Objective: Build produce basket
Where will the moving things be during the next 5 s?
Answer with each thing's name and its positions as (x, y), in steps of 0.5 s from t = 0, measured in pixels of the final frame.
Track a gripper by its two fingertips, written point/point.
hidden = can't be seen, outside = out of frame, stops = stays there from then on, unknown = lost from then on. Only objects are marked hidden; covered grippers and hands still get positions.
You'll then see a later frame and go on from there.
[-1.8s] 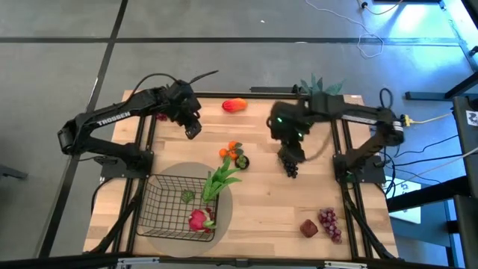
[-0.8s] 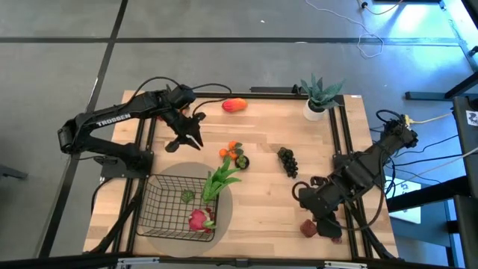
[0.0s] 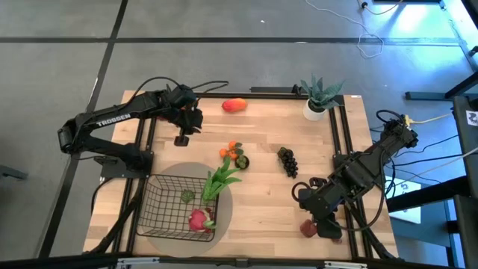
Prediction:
robot's left gripper: (202, 128)/(201, 132) (200, 125)/(200, 128) (200, 125)/(200, 128) (200, 125)/(200, 128) (200, 125)/(200, 128) (200, 125)/(200, 128) (202, 128)/(202, 131) (202, 138)/(201, 141) (199, 144)/(198, 147) stops
robot's right gripper: (313, 224)/(312, 216) (312, 223)/(311, 216) (306, 218)/(307, 211) (302, 224)/(305, 207) (308, 238)/(311, 219) (316, 254)/(315, 234) (311, 246)/(306, 226) (311, 244)/(305, 225) (310, 243)/(303, 224) (312, 243)/(304, 225) (315, 238)/(308, 220)

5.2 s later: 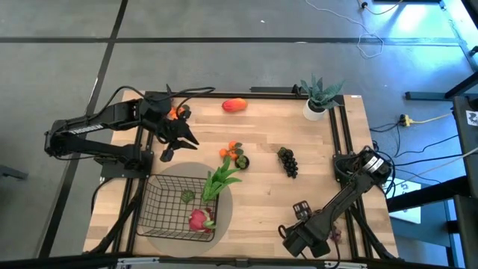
dark red fruit: hidden hidden hidden hidden hidden (192, 192) (184, 199) (181, 202) (184, 200) (188, 198) (190, 209)
robot's left gripper: (199, 144)/(198, 148) (198, 148)/(197, 151) (189, 169)/(186, 172) (172, 176)/(169, 179) (168, 174)/(165, 178) (167, 175)/(164, 178) (160, 172)/(157, 175) (159, 172)/(156, 175) (159, 172)/(156, 175) (158, 171)/(156, 175) (152, 176)/(150, 179)
robot's right gripper: (314, 237)/(306, 220) (307, 234)/(304, 223) (287, 221)/(289, 209) (258, 205)/(260, 193) (225, 207)/(225, 194) (190, 200)/(190, 187) (180, 207)/(180, 195) (182, 210)/(182, 198) (183, 205)/(184, 192) (190, 205)/(191, 192) (190, 217)/(193, 204)

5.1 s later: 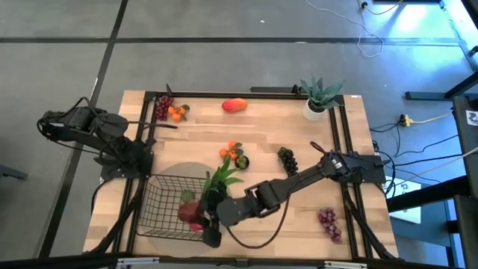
dark red fruit: (190, 212) (194, 222) (187, 209) (186, 208) (185, 212) (186, 210) (189, 203) (190, 203) (191, 206) (180, 208) (167, 208)
green leafy vegetable: (219, 182) (217, 193) (218, 185) (218, 181) (218, 181) (218, 178) (219, 174) (218, 172) (216, 171) stops
robot's right gripper: (191, 221)/(194, 209) (193, 228)/(196, 215) (188, 218)/(191, 205) (184, 216)/(186, 202) (187, 221)/(189, 208) (185, 217)/(188, 205) (190, 206)/(193, 196) (191, 208)/(194, 196) (192, 212)/(195, 200) (191, 211)/(195, 196) (188, 214)/(191, 197)

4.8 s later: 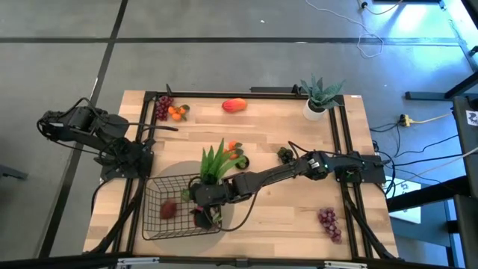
robot's left gripper: (150, 177)/(146, 180) (149, 177)/(146, 180) (149, 175)/(147, 178) (163, 172)/(162, 174) (175, 158)/(175, 161) (178, 142)/(178, 145) (179, 135)/(180, 138) (178, 120)/(181, 123) (181, 114)/(183, 116) stops
robot's right gripper: (190, 212)/(194, 195) (188, 216)/(190, 196) (196, 217)/(198, 195) (226, 201)/(226, 179) (258, 169)/(263, 149) (249, 131)/(251, 113) (243, 112)/(244, 97) (246, 103)/(246, 89) (243, 105)/(242, 92) (243, 110)/(242, 97) (243, 112)/(243, 99)

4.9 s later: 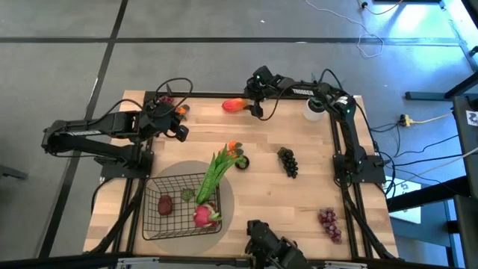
red-orange mango: (235, 105) (228, 110) stops
robot's left gripper: (181, 113)/(184, 115) (181, 113)/(184, 115) (181, 113)/(184, 115) (181, 113)/(184, 115) (183, 118)/(186, 120) (184, 120)/(187, 122) (182, 117)/(184, 119) (190, 110)/(192, 111) (209, 107)/(211, 108) (214, 111)/(216, 111) (219, 104)/(221, 103)
robot's right gripper: (243, 110)/(243, 97) (241, 118)/(239, 106) (237, 111)/(241, 102) (224, 102)/(234, 98) (222, 109)/(232, 104) (219, 108)/(229, 103) (216, 111)/(225, 105) (225, 103)/(234, 99) (241, 97)/(250, 91) (254, 105)/(256, 96) (267, 114)/(263, 102)

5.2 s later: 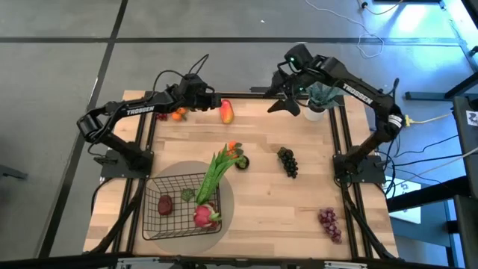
robot's left gripper: (220, 104)/(222, 104) (227, 97)/(229, 97) (228, 105)/(230, 105) (224, 104)/(227, 103) (221, 108)/(229, 105) (220, 112)/(233, 106) (221, 114)/(235, 107) (223, 116)/(236, 110) (223, 115)/(232, 110) (222, 116)/(230, 113) (221, 114)/(230, 114)

